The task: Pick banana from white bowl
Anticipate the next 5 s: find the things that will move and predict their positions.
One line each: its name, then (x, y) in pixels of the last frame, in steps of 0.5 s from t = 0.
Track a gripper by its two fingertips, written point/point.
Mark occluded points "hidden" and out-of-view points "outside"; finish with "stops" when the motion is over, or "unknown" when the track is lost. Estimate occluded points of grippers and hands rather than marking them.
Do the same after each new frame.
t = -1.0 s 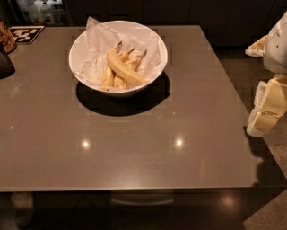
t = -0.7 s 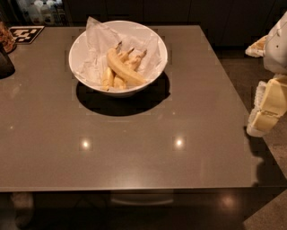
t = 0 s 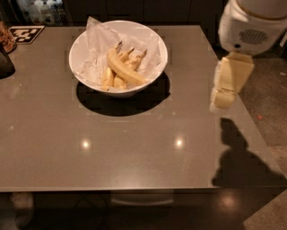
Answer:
robot gripper: (216, 111)/(220, 42) (191, 95)/(195, 33) (179, 92)/(185, 31) (147, 86)/(154, 30) (123, 82)/(132, 31) (118, 76)/(133, 33) (113, 71)/(135, 34) (111, 69)/(136, 40) (115, 75)/(138, 54) (116, 81)/(136, 62) (119, 80)/(133, 65)

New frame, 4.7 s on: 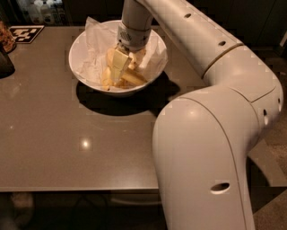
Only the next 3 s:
yellow banana: (122, 70) (123, 69) (121, 63) (117, 54) (113, 46) (117, 53) (122, 60)
robot gripper: (116, 82)/(135, 64) (121, 79)/(131, 66) (121, 72)/(128, 61) (119, 64)/(124, 53) (117, 55)/(121, 44) (125, 59)/(127, 46) (134, 63)/(133, 49)

